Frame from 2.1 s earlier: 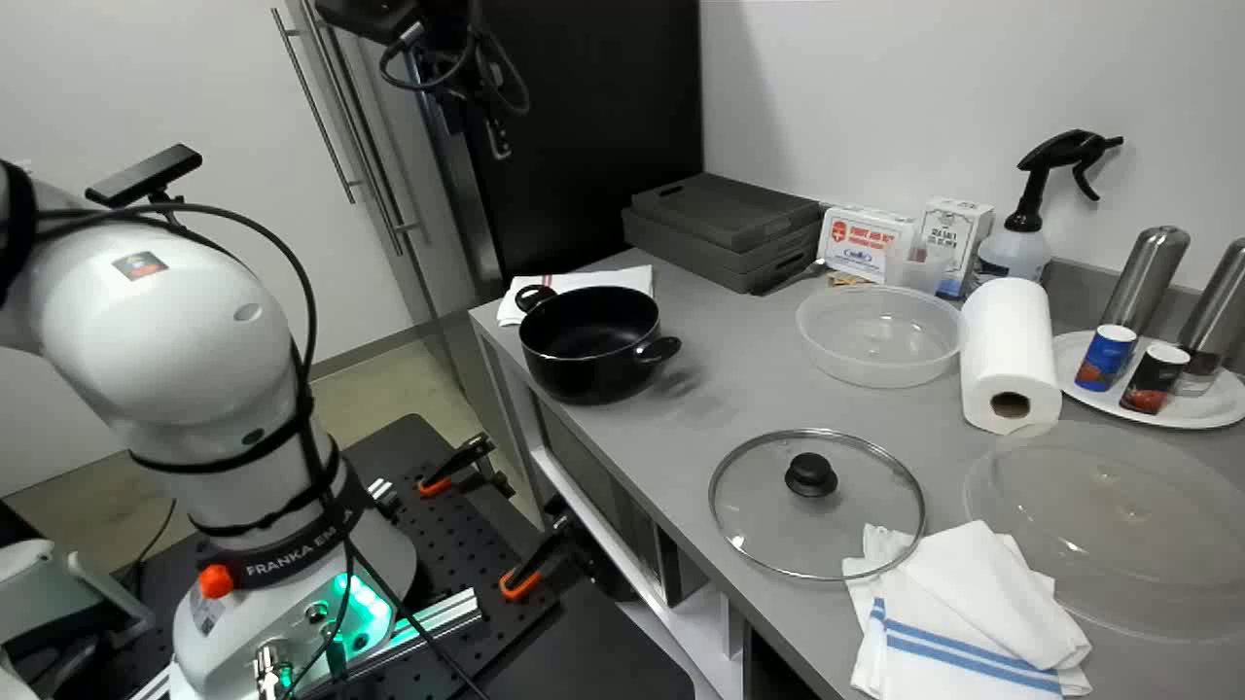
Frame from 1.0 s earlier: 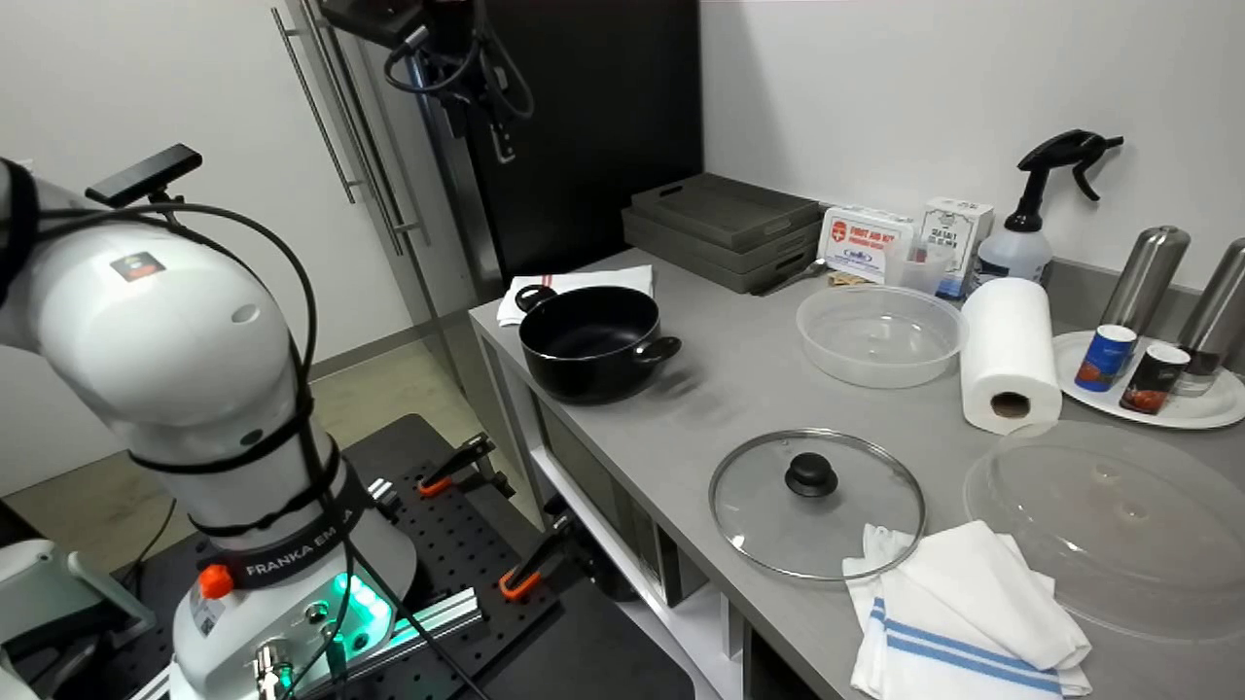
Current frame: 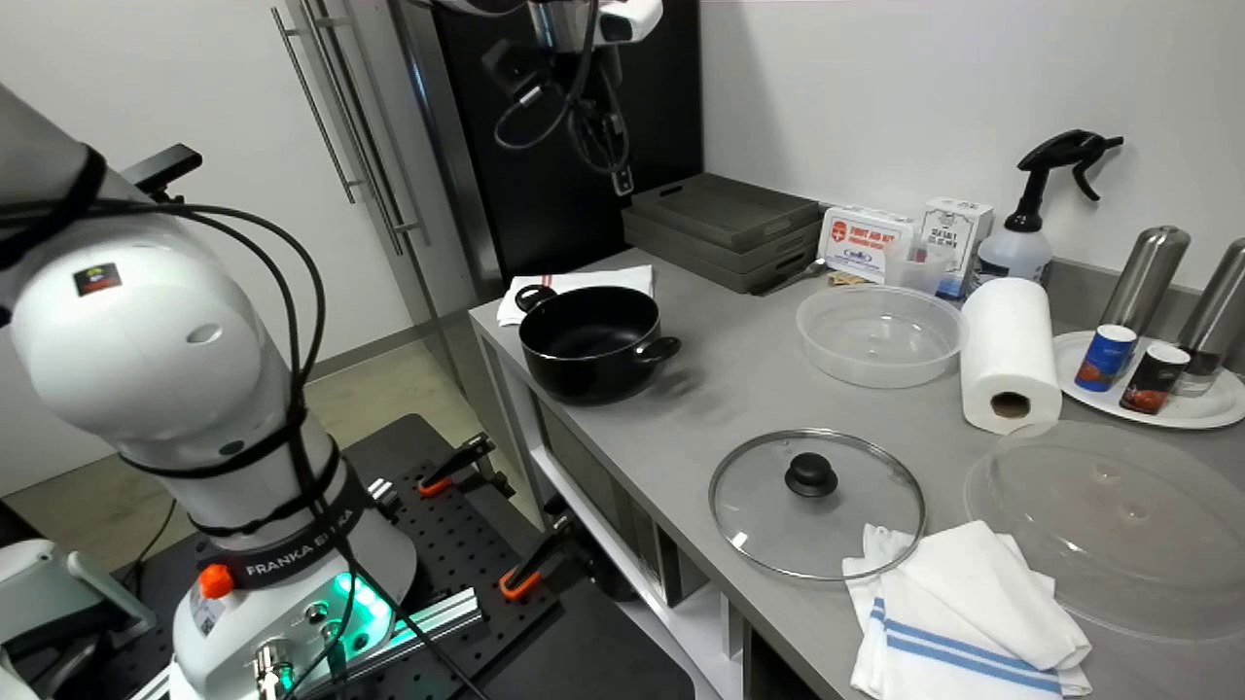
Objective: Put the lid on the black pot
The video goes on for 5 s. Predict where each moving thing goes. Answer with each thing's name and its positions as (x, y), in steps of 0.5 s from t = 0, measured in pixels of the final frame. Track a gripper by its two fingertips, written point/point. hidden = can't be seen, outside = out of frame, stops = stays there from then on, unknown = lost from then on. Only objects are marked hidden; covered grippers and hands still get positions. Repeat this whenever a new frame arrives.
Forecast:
gripper: (624, 191)/(598, 164) (688, 211)/(673, 182) (734, 242)/(731, 208) (786, 281)/(796, 243) (822, 321)/(842, 284) (827, 365)/(854, 330) (815, 402)/(850, 368) (781, 436)/(823, 405) (774, 467)/(820, 439) (781, 483)/(828, 456) (792, 488)/(836, 463)

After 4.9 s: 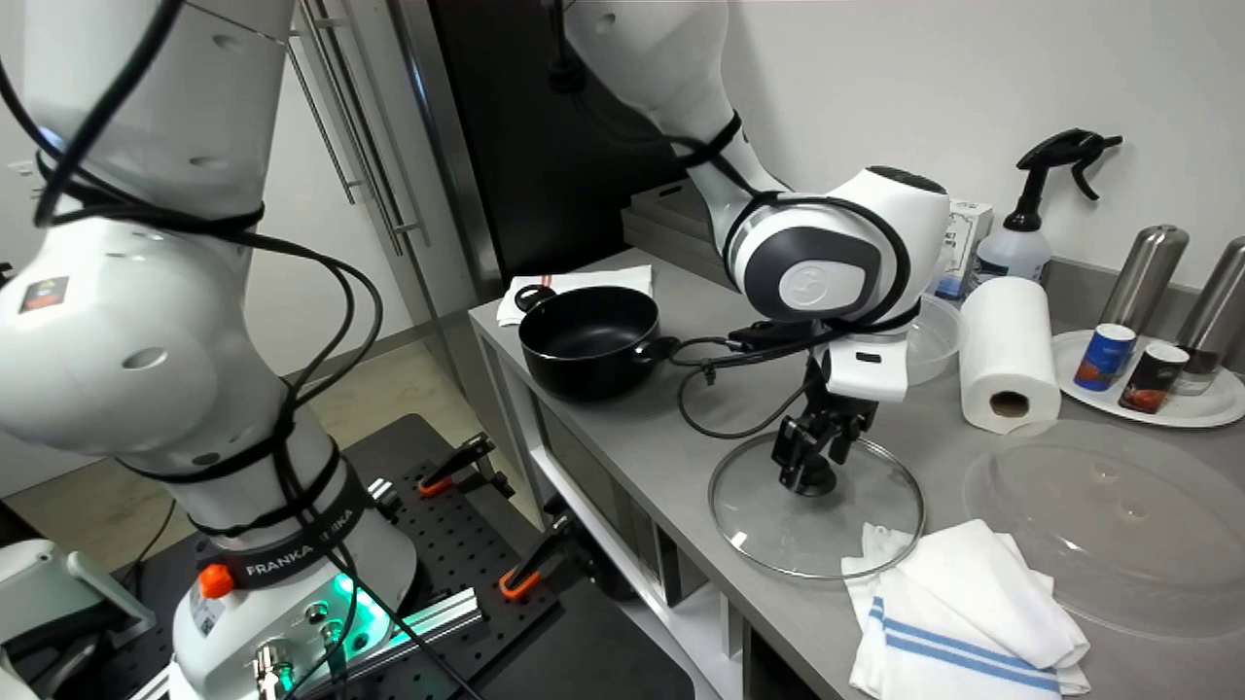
glass lid with black knob: (815, 502) (821, 499) (831, 487) (849, 444) (855, 374) (829, 319) (771, 291) (714, 262) (659, 264) (627, 285) (613, 299)
gripper: (791, 487)/(835, 463) (807, 483)/(834, 467) (812, 479)/(837, 464) (833, 433)/(858, 414) (841, 364)/(864, 341) (820, 305)/(832, 283) (790, 264)/(796, 245) (709, 246)/(714, 231) (654, 251)/(660, 238) (624, 269)/(629, 258) (610, 283)/(615, 273)

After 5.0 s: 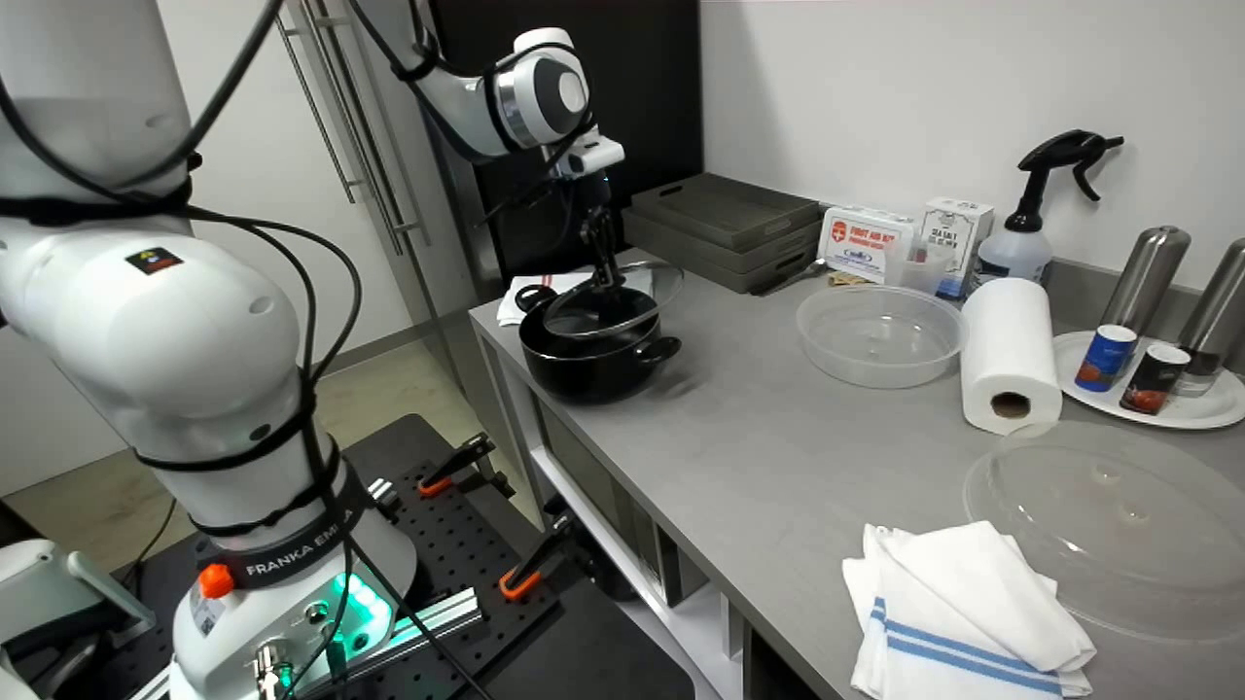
glass lid with black knob: (613, 299) (595, 300) (586, 305) (587, 307) (589, 310) stops
gripper: (610, 283)/(615, 273) (593, 284)/(599, 274) (582, 289)/(589, 278) (585, 294)/(592, 283) (589, 294)/(595, 283) (588, 298)/(594, 286) stops

